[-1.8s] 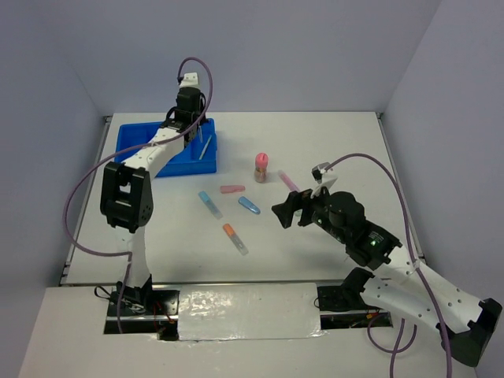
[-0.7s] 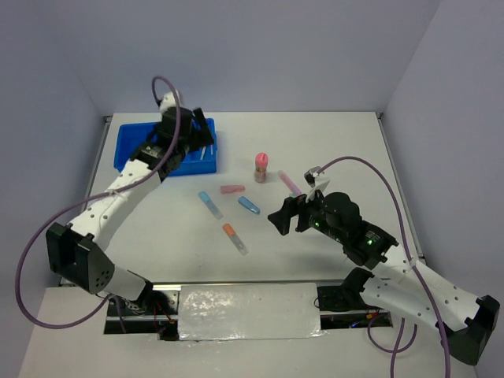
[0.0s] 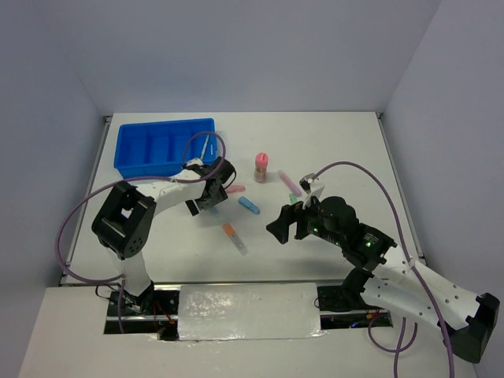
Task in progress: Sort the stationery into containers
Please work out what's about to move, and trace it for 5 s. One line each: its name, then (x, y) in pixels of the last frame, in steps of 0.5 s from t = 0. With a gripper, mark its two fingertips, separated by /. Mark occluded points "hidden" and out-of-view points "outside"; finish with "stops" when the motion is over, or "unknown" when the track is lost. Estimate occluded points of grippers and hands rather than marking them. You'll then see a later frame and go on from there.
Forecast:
blue highlighter: (210, 205) (205, 205) (195, 152) (175, 133) (183, 149) stops
orange highlighter: (235, 239) (235, 239) (235, 239) (235, 239) (235, 239) (235, 239) (235, 239) (234, 239) (206, 174) (181, 138) (181, 149)
robot's left gripper: (196, 211)/(215, 201) (201, 205)/(203, 204) (194, 145)/(199, 144) (175, 123)/(179, 123) (165, 129)/(189, 127) (210, 214)/(234, 202) (220, 241)/(242, 230) (228, 240)/(236, 236) (204, 174)/(209, 174) (172, 122)/(177, 123) (165, 125)/(189, 128)
robot's right gripper: (267, 226)/(288, 215) (266, 227)/(286, 217) (265, 229)/(284, 217) (265, 230)/(284, 218) (265, 232)/(284, 219) (279, 215)/(303, 209) (279, 218)/(304, 214) (278, 220)/(303, 216) (276, 221)/(300, 216) (274, 226)/(296, 219) (273, 227)/(296, 219)

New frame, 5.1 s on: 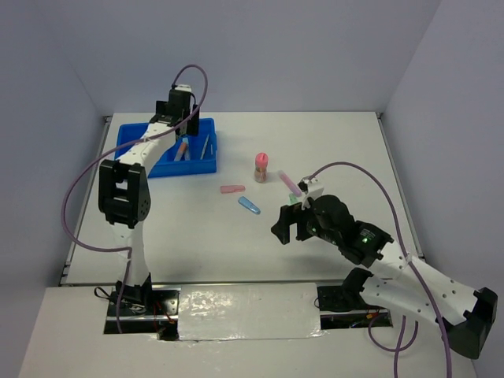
pink-purple highlighter: (289, 183) (289, 183) (289, 183) (296, 180) (295, 167) (260, 175) (244, 175) (216, 147) (176, 139) (186, 147) (188, 147)
robot's left gripper: (164, 126)/(188, 129) (155, 144)/(183, 139) (163, 190)/(189, 189) (163, 187)/(189, 187) (189, 173)/(209, 173) (240, 163)/(252, 165) (244, 164)/(251, 164) (210, 122)/(213, 123) (176, 128)/(179, 129) (165, 131)/(188, 132) (195, 126)/(222, 130)
robot's right gripper: (272, 228)/(295, 219) (273, 205)/(298, 199) (284, 182)/(302, 178) (294, 185)/(300, 183) (303, 162)/(309, 162) (257, 186)/(262, 184) (243, 187)/(249, 185) (272, 180)/(295, 178) (287, 197)/(310, 190) (288, 204)/(310, 196) (288, 206)/(309, 198)

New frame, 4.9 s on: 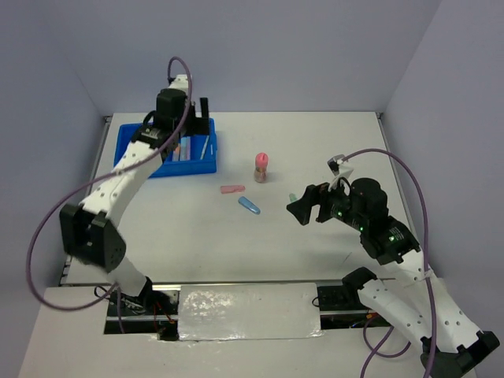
pink correction tape: (232, 189) (232, 189) (232, 189) (232, 189) (232, 188) (230, 188) (227, 196) (204, 153) hidden hidden (153, 153)
robot's left gripper: (181, 122)/(207, 123) (213, 180)/(237, 178) (227, 169)/(249, 174) (217, 185)/(235, 196) (221, 181)/(235, 188) (231, 186)/(236, 189) (227, 195)/(233, 198) (206, 145)/(214, 146) (154, 128)/(161, 128) (143, 136)/(164, 135) (145, 136)/(170, 125)
robot's right gripper: (288, 205)/(310, 197) (285, 215)/(304, 206) (288, 219)/(306, 208) (288, 220)/(305, 209) (288, 223)/(305, 211) (288, 223)/(305, 211) (288, 223)/(305, 212) (288, 222)/(305, 212) (287, 223)/(304, 212) (283, 222)/(300, 213) (283, 216)/(303, 209)

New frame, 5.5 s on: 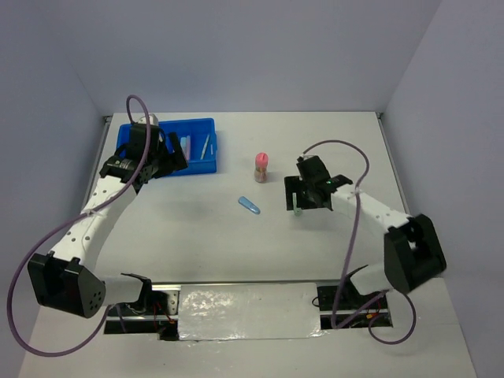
green correction tape: (295, 204) (295, 204) (285, 196) (257, 199) (233, 180) (185, 145) (162, 141) (161, 148) stops
blue correction tape: (249, 205) (249, 205) (249, 205) (249, 205) (249, 205) (249, 205) (249, 205) (249, 205) (249, 205) (247, 202) (238, 193)
robot's left gripper: (159, 170)/(185, 162) (157, 171)/(184, 165) (192, 172)/(214, 170) (245, 183)/(263, 182) (254, 181)/(257, 181) (173, 128)/(177, 127) (153, 130)/(156, 131) (141, 134)/(164, 133) (134, 143)/(158, 130) (144, 165)/(168, 155) (206, 192)/(224, 186)
robot's right gripper: (289, 207)/(312, 205) (293, 209)/(300, 208) (284, 204)/(290, 203) (254, 205)/(260, 203) (237, 201)/(256, 192) (254, 203)/(277, 192) (257, 218)/(278, 205) (248, 222)/(269, 207) (246, 211)/(262, 199) (247, 208)/(252, 205) (238, 201)/(243, 199)

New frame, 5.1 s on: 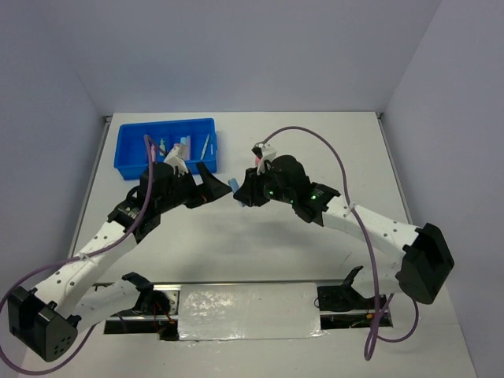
blue correction tape: (237, 192) (238, 197) (207, 163) (159, 125) (160, 142) (165, 153) stops
robot's left gripper: (212, 193)/(230, 188) (228, 189)/(240, 184) (216, 141)/(219, 140) (147, 119)/(150, 119) (138, 132)/(159, 129) (164, 130)/(189, 125) (245, 158)/(269, 165) (250, 160)/(273, 166) (252, 160)/(264, 163) (229, 116)/(242, 119) (113, 133)/(127, 131)
robot's right gripper: (235, 196)/(240, 193) (234, 198)/(239, 195) (242, 199)/(264, 193) (269, 205)/(292, 199) (274, 210)/(297, 200) (280, 208)/(303, 197) (288, 212)/(310, 200) (287, 213)/(309, 201) (285, 215)/(306, 203) (287, 216)/(308, 203) (284, 223)/(302, 207)

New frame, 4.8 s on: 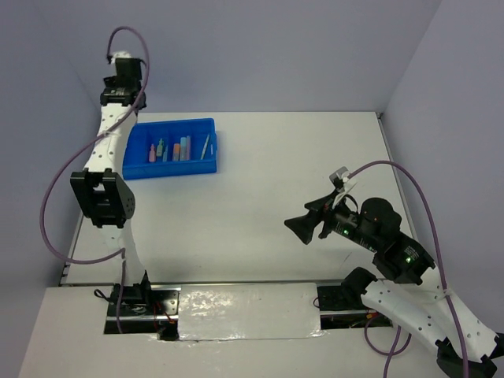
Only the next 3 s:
robot's left gripper: (121, 106)/(135, 103) (120, 133)/(133, 131) (125, 144)/(138, 143) (112, 133)/(136, 129) (84, 122)/(115, 108) (102, 192)/(131, 180) (96, 212)/(126, 199)
robot's right gripper: (285, 220)/(304, 205) (283, 225)/(300, 209) (278, 224)/(296, 209) (277, 223)/(295, 208) (305, 191)/(333, 181) (324, 179)/(356, 175) (328, 197)/(359, 194)

